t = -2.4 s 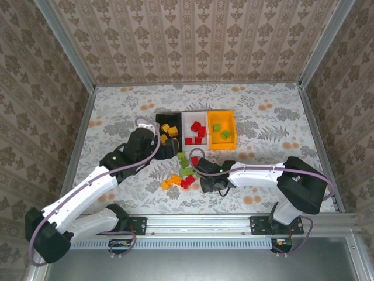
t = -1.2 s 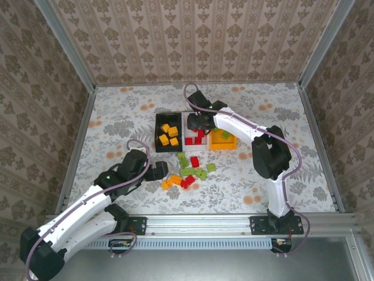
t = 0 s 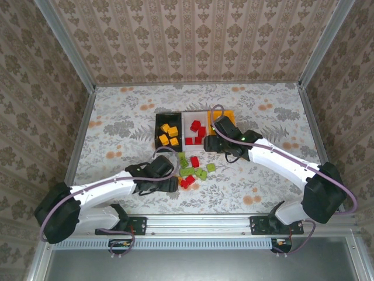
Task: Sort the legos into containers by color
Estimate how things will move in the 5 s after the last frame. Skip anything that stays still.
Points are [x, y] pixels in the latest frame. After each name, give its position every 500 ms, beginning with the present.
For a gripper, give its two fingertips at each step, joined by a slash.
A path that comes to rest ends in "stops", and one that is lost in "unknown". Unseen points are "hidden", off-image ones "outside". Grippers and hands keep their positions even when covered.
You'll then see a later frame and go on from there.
robot's left gripper: [157, 182]/[174, 184] [158, 183]/[169, 186] [159, 181]/[166, 182] [154, 168]/[170, 169] [153, 168]/[170, 169] [157, 166]/[170, 168] [160, 166]/[167, 167] [161, 137]/[168, 137] [164, 126]/[179, 126] [169, 123]/[190, 127] [153, 159]/[173, 160]
robot's right gripper: [208, 144]/[221, 144] [210, 141]/[223, 141] [210, 140]/[224, 140] [212, 140]/[225, 141] [212, 140]/[225, 141] [213, 138]/[227, 139] [214, 138]/[227, 139] [215, 138]/[229, 139] [216, 145]/[229, 146] [216, 156]/[229, 156] [208, 166]/[221, 165]

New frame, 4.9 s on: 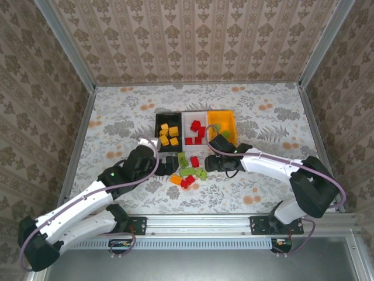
small green lego brick: hidden hidden [221, 170] [221, 169] hidden hidden [220, 136] hidden hidden [222, 137] [222, 137]
robot's left gripper: [156, 156]/[175, 158] [152, 162]/[171, 162] [152, 162]/[171, 162] [150, 163]/[170, 163] [149, 164]/[169, 163] [149, 164]/[169, 163] [147, 166]/[166, 164] stops
robot's right gripper: [209, 165]/[222, 164] [208, 166]/[220, 165] [215, 166]/[228, 166] [217, 166]/[227, 166] [220, 167]/[227, 167] [216, 133]/[222, 134] [211, 126]/[224, 127] [203, 165]/[218, 163] [202, 174]/[214, 172] [210, 170]/[227, 169] [215, 167]/[230, 167]

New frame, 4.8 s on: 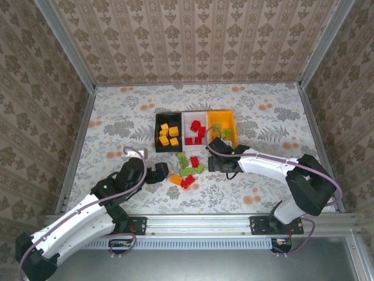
small green lego brick: [200, 169] [200, 169] [200, 169] [200, 169] hidden hidden hidden hidden hidden hidden [226, 123]
robot's left gripper: [145, 168]/[164, 165] [145, 169]/[164, 166] [145, 169]/[164, 166] [145, 169]/[164, 166] [148, 167]/[167, 165] [176, 156]/[193, 161] [195, 167]/[204, 172] [197, 169]/[202, 172] [204, 162]/[208, 164] [220, 127]/[224, 129] [207, 125]/[225, 128]
robot's right gripper: [213, 165]/[229, 165] [220, 167]/[230, 167] [220, 155]/[227, 155] [220, 124]/[227, 125] [216, 122]/[232, 124] [223, 147]/[239, 149] [235, 150]/[252, 153] [238, 148]/[254, 152] [240, 149]/[257, 153] [242, 150]/[258, 155] [236, 152]/[252, 156]

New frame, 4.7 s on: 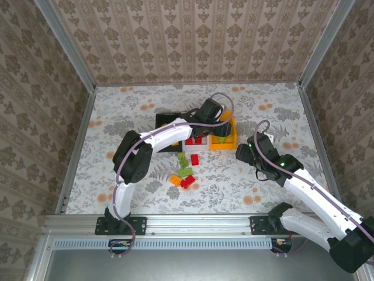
red lego brick: [195, 159] [195, 159] hidden hidden hidden [188, 132] stops
robot's left gripper: [217, 127]/[228, 129] [191, 127]/[209, 131] [151, 160]/[170, 160] [144, 164]/[164, 163] [144, 166]/[163, 164] [146, 169]/[165, 167] [163, 176]/[181, 179] [155, 180]/[170, 182] [160, 179]/[174, 180] [165, 177]/[171, 178] [160, 146]/[167, 146]
robot's right gripper: [242, 150]/[258, 155] [220, 159]/[236, 160] [191, 165]/[207, 163] [194, 160]/[202, 160] [194, 147]/[200, 146] [189, 129]/[202, 129] [191, 128]/[206, 128] [194, 130]/[210, 130] [196, 132]/[212, 132] [198, 130]/[214, 131] [202, 134]/[218, 135]

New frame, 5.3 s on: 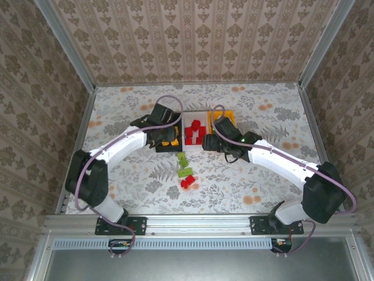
small green lego brick: [183, 163] hidden hidden hidden hidden hidden hidden hidden [218, 129] stops
robot's left gripper: [165, 135]/[172, 135] [163, 130]/[180, 129] [144, 137]/[164, 135] [129, 159]/[149, 154] [131, 160]/[151, 154] [144, 159]/[162, 154] [147, 160]/[165, 156] [144, 159]/[162, 155] [141, 161]/[160, 157] stops
robot's right gripper: [207, 142]/[223, 142] [197, 159]/[213, 157] [179, 162]/[194, 158] [178, 165]/[189, 161] [183, 163]/[189, 161] [216, 129]/[223, 129] [215, 124]/[227, 125] [189, 143]/[206, 140] [176, 161]/[191, 157] [178, 156]/[186, 154] [187, 157]/[193, 156]

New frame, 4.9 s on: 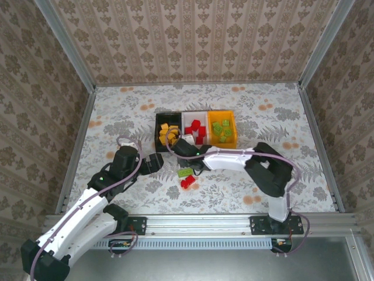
robot's left gripper: [141, 162]/[159, 158] [148, 164]/[166, 161] [158, 167]/[175, 168] [169, 169]/[185, 173] [169, 169]/[183, 173] [159, 169]/[176, 173] [161, 168]/[180, 174] [161, 171]/[178, 176] [164, 171]/[177, 175] [164, 169]/[176, 173] [181, 147]/[193, 151]
robot's right gripper: [183, 157]/[189, 156] [219, 132]/[225, 133] [217, 128]/[230, 130] [217, 126]/[233, 129] [219, 128]/[235, 130] [220, 127]/[236, 130] [221, 130]/[237, 133] [222, 128]/[238, 131] [222, 128]/[238, 131] [223, 128]/[238, 132] [232, 130]/[247, 134]

